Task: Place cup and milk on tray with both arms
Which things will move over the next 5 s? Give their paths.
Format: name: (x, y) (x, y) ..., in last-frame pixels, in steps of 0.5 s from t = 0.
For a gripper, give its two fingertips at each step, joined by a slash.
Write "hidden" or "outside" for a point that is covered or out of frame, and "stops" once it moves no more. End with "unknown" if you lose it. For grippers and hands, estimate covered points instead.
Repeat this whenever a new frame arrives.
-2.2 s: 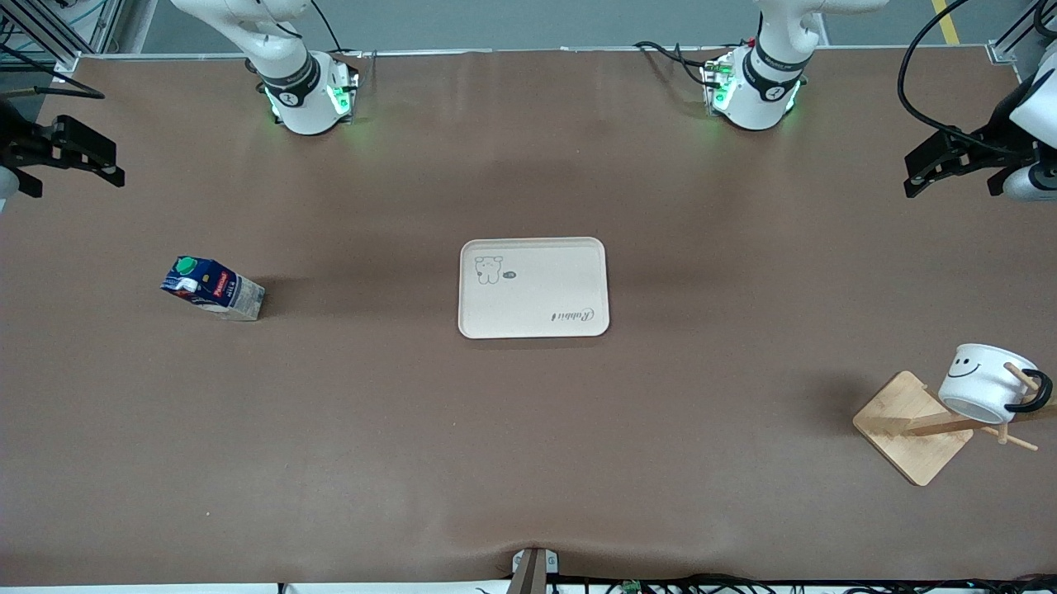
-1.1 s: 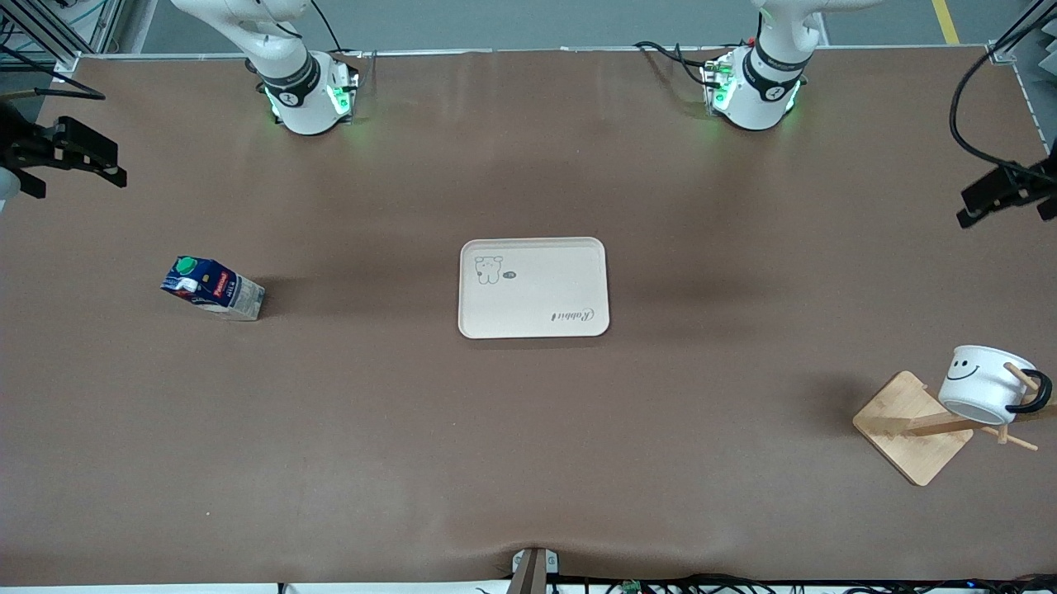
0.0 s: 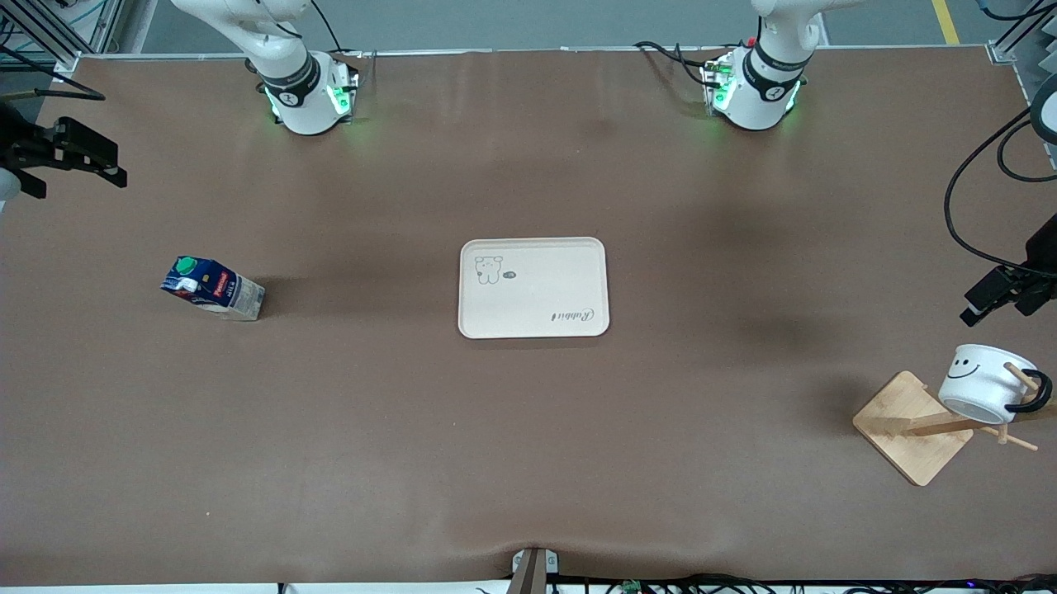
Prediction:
white smiley cup with black handle: (989, 383) (989, 383) (989, 383) (991, 384) (988, 385) (957, 371) (868, 331) (739, 284) hidden hidden hidden
robot's left gripper: (970, 322)/(1020, 312) (966, 347)/(1008, 343) (966, 356)/(1004, 354) (966, 368)/(981, 368) (958, 374)/(962, 374) (939, 359)/(942, 359) (845, 316)/(849, 316) (718, 271)/(721, 270) (618, 240)/(621, 239) (571, 253)/(574, 251) (563, 264)/(566, 263)

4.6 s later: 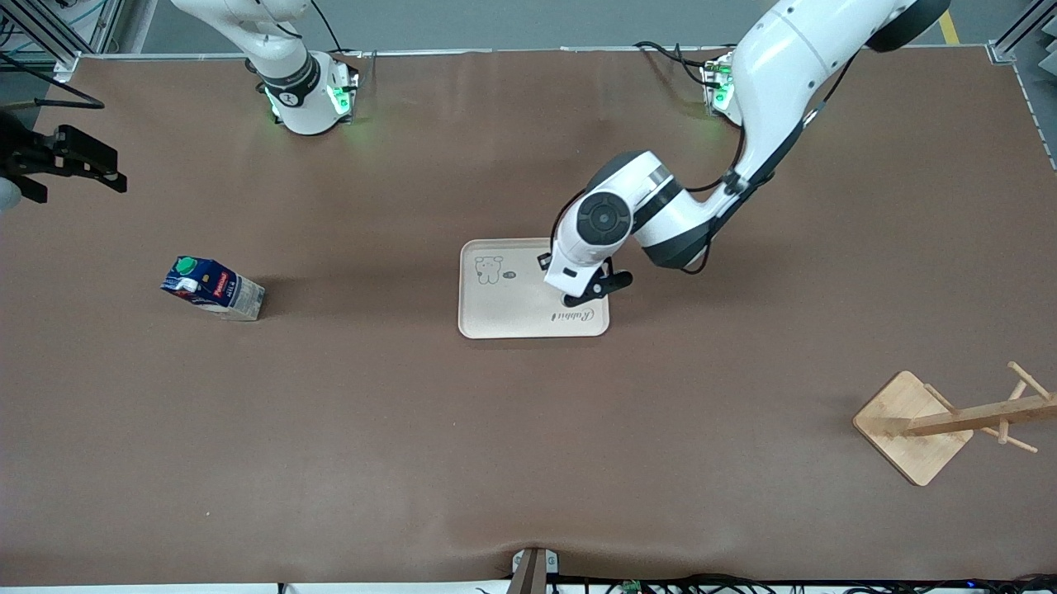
robot's left gripper: (564, 256)/(567, 255) (562, 266)/(564, 265) (551, 279)/(570, 270) (540, 305)/(582, 285) (604, 319)/(651, 297) (699, 314)/(754, 296) (789, 293)/(850, 275) (886, 281)/(955, 272) (909, 261)/(983, 252) (943, 217)/(1024, 212) (938, 199)/(1014, 195)
robot's right gripper: (48, 195)/(122, 185) (48, 195)/(122, 185) (48, 195)/(122, 185) (48, 195)/(122, 185) (49, 195)/(122, 185) (52, 198)/(125, 189) (61, 209)/(132, 199) (67, 237)/(132, 231) (98, 269)/(157, 265) (125, 283)/(177, 281) (163, 278)/(210, 280)

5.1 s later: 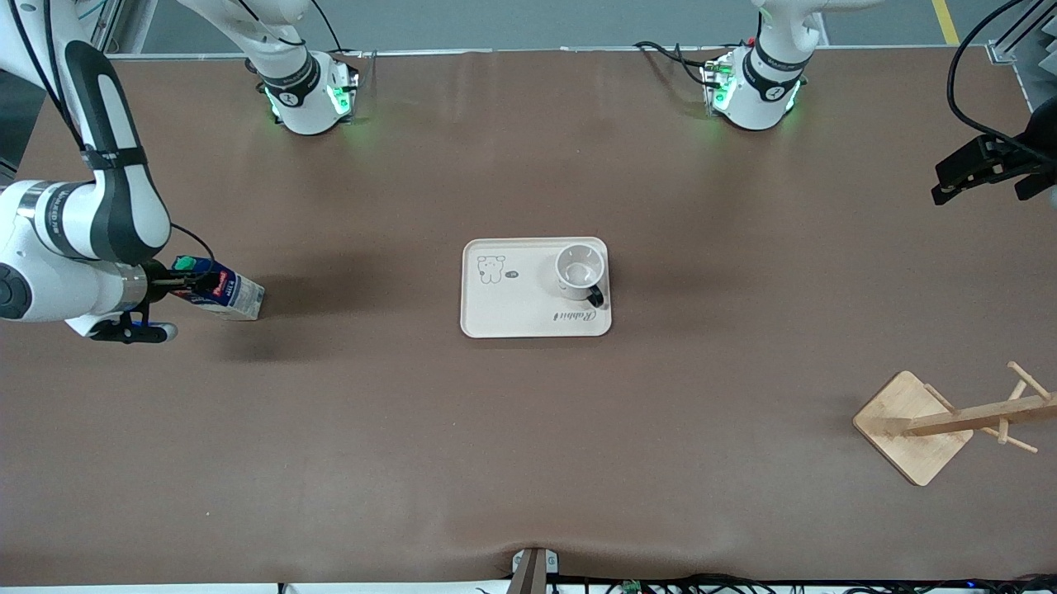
blue and white milk carton: (215, 289) (217, 266) (298, 244) (432, 246) (472, 258) (490, 270) stops
robot's left gripper: (938, 198)/(1014, 194) (933, 209)/(1009, 205) (926, 221)/(1000, 217) (925, 221)/(999, 217) stops
robot's right gripper: (168, 275)/(213, 277) (175, 253)/(211, 253) (259, 224)/(296, 218) (399, 219)/(435, 217) (492, 241)/(523, 239) (465, 259)/(496, 259) (468, 260)/(499, 259) (463, 259)/(498, 261) (461, 262)/(509, 263) (433, 269)/(487, 273) (288, 271)/(347, 282)

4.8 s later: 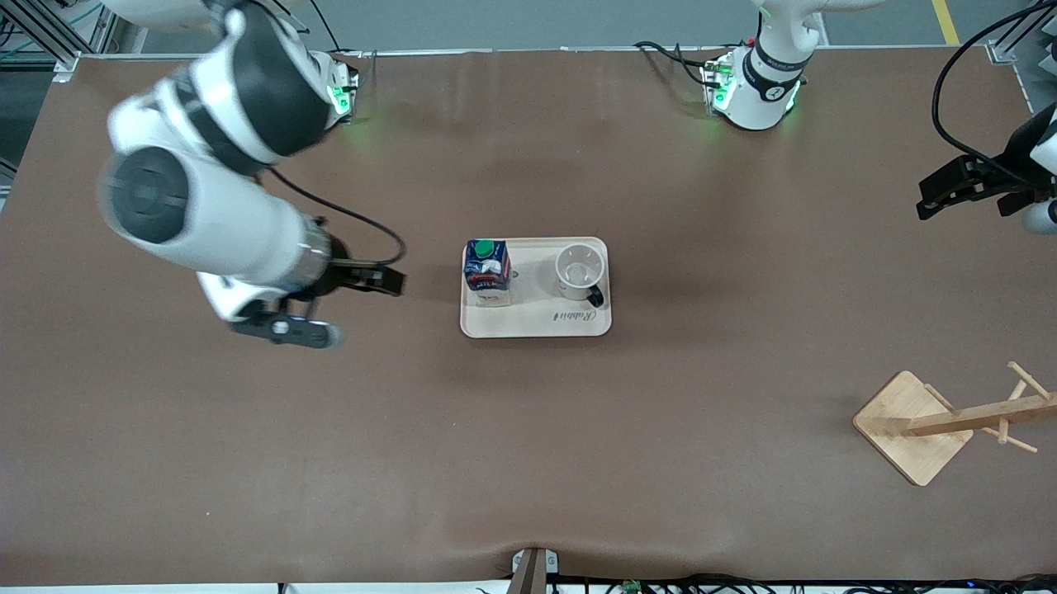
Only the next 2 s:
robot's right gripper: (341, 280)/(398, 289) (171, 246)/(232, 253) (90, 201)/(158, 204) (37, 206)/(109, 208) (26, 196)/(99, 199)

